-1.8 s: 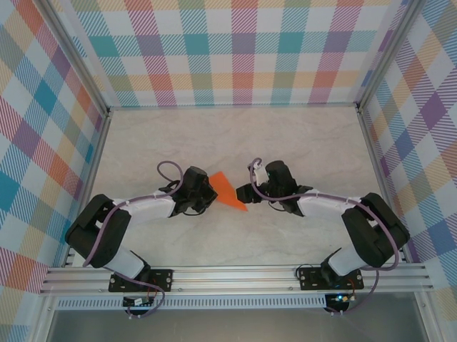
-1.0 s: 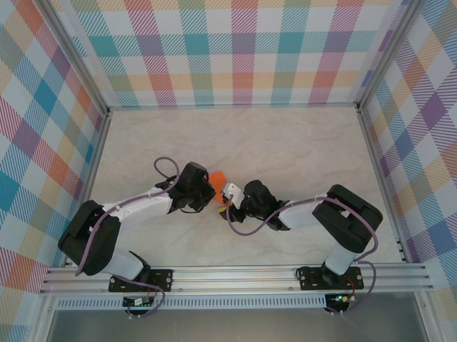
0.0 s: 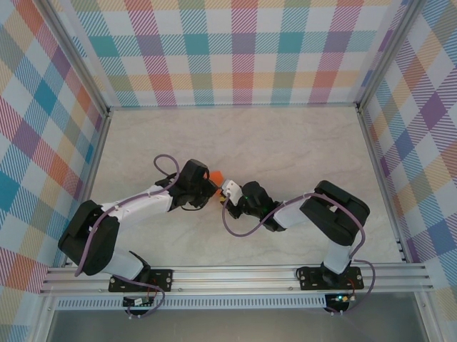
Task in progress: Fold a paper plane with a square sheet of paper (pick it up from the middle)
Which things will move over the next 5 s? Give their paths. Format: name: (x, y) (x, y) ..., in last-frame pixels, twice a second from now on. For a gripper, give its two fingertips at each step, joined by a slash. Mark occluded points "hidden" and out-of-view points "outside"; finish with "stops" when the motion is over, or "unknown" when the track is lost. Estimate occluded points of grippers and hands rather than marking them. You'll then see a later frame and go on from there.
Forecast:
robot's left gripper: (211, 195)/(215, 190) (195, 194)/(206, 181) (193, 200)/(205, 187) (196, 198)/(207, 186) (199, 195)/(209, 185) (206, 194)/(214, 188) (216, 191)/(222, 187) (226, 188)/(229, 187) stops
robot's right gripper: (221, 198)/(221, 198) (224, 198)/(224, 197) (223, 199)/(225, 198) (227, 197)/(228, 197) (230, 195)/(231, 195) (234, 194)/(234, 194) stops

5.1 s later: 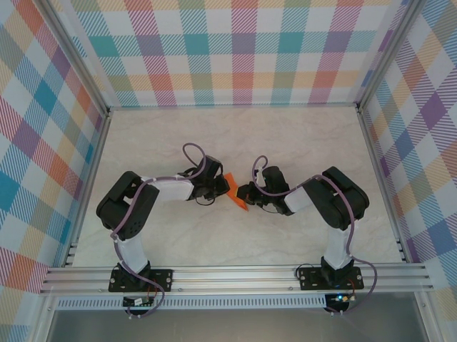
robot's right gripper: (236, 194)/(236, 194) (236, 195)/(239, 197) (238, 199)/(241, 200) (239, 201)/(243, 202) (242, 196)/(248, 197) (238, 196)/(244, 196) (240, 201)/(243, 200) (239, 203)/(241, 203) (234, 203)/(238, 203) (237, 206)/(242, 206) (236, 203)/(239, 203)

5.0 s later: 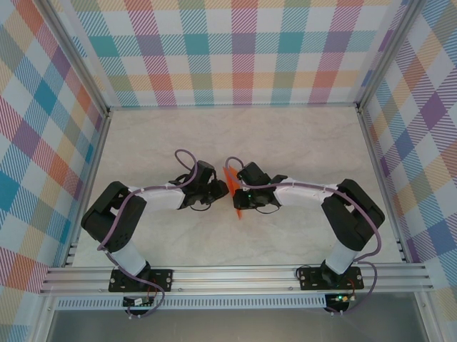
orange paper: (233, 187) (232, 187) (231, 187) (230, 186) (229, 185) (228, 186) (226, 190) stops
robot's left gripper: (222, 194)/(227, 191) (219, 197)/(223, 195) (221, 191)/(228, 187) (225, 186)/(231, 182) (227, 184)/(230, 183) (222, 192)/(225, 191) (220, 196)/(222, 195) stops
robot's right gripper: (236, 204)/(239, 204) (237, 206)/(238, 205) (237, 205)/(238, 205) (237, 204)/(238, 204) (241, 198)/(242, 198) (236, 201)/(236, 201) (230, 207)/(233, 206) (231, 208)/(237, 206) (231, 208)/(233, 207) stops

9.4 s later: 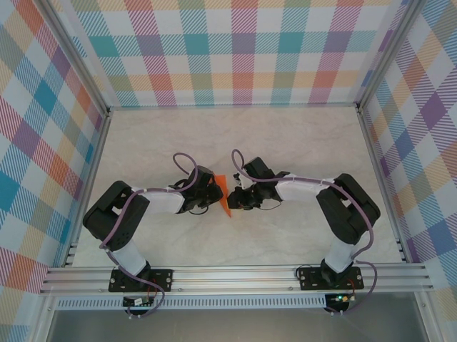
robot's right gripper: (227, 208)/(231, 208) (225, 210)/(227, 210) (228, 211)/(230, 211) (225, 213)/(227, 213) (224, 215)/(226, 215) (223, 216)/(225, 216) (222, 219)/(224, 219) (226, 211)/(229, 211) (226, 212)/(228, 212) (224, 210)/(229, 210) (225, 209)/(226, 209)

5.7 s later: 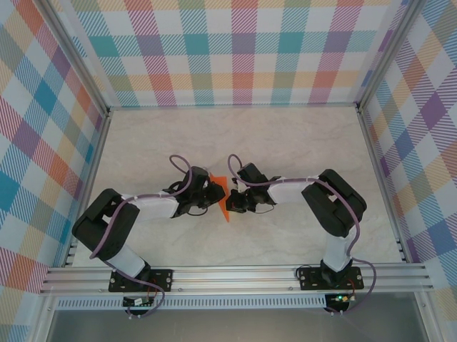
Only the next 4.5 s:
robot's left gripper: (221, 195)/(224, 193) (222, 200)/(223, 199) (222, 200)/(223, 199) (222, 200)/(223, 199) (222, 199)/(223, 199) (219, 196)/(221, 195) (216, 190)/(218, 189) (214, 185)/(216, 184) (204, 171)/(206, 170) (186, 161)/(197, 156)
robot's right gripper: (226, 210)/(226, 210) (227, 210)/(227, 210) (228, 208)/(230, 209) (224, 211)/(225, 211) (225, 216)/(225, 216) (225, 216)/(226, 217) (226, 217)/(226, 217) (226, 217)/(226, 217) (226, 217)/(227, 217) (227, 193)/(238, 194)

